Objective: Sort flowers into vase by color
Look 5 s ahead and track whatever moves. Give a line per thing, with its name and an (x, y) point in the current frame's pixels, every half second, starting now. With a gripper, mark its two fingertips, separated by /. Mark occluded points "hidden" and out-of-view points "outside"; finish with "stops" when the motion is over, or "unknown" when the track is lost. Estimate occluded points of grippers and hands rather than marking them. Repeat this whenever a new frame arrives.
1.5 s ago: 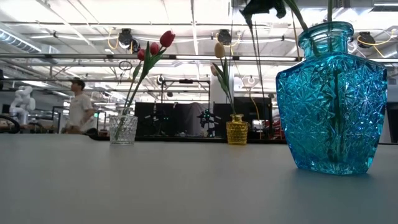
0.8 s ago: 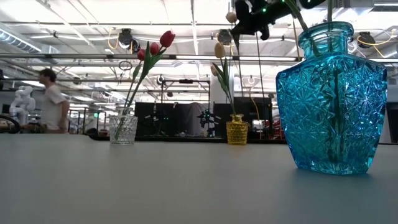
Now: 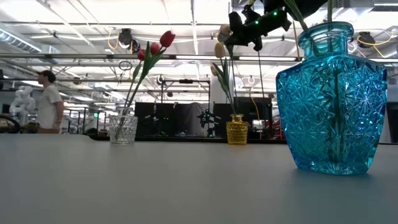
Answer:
pale yellow tulip: (231, 62) (230, 66) (229, 70) (228, 73) (228, 76) (229, 82) (230, 86) (235, 79) (237, 80) (232, 93) (232, 93)
robot's right gripper: (226, 44)/(226, 44) (224, 51)/(224, 51) (223, 54)/(223, 54) (221, 60)/(221, 60) (221, 62)/(222, 62) (221, 64)/(223, 65) (218, 63)/(224, 66) (228, 50)/(234, 55) (230, 49)/(237, 54) (230, 68)/(237, 72) (235, 70)/(241, 74)

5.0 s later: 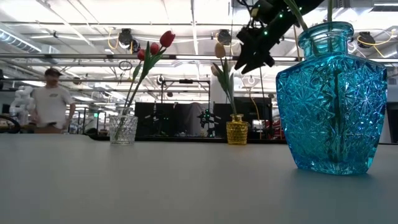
robot's left gripper: outside outside outside outside (75, 19)/(79, 16) (78, 47)/(82, 44) (78, 54)/(82, 51) stops
robot's right gripper: (235, 70)/(241, 74) (243, 42)/(248, 48) (270, 16)/(275, 23) outside/(314, 6) (327, 10)/(333, 20) (323, 40)/(331, 51) (322, 46)/(330, 56) stops

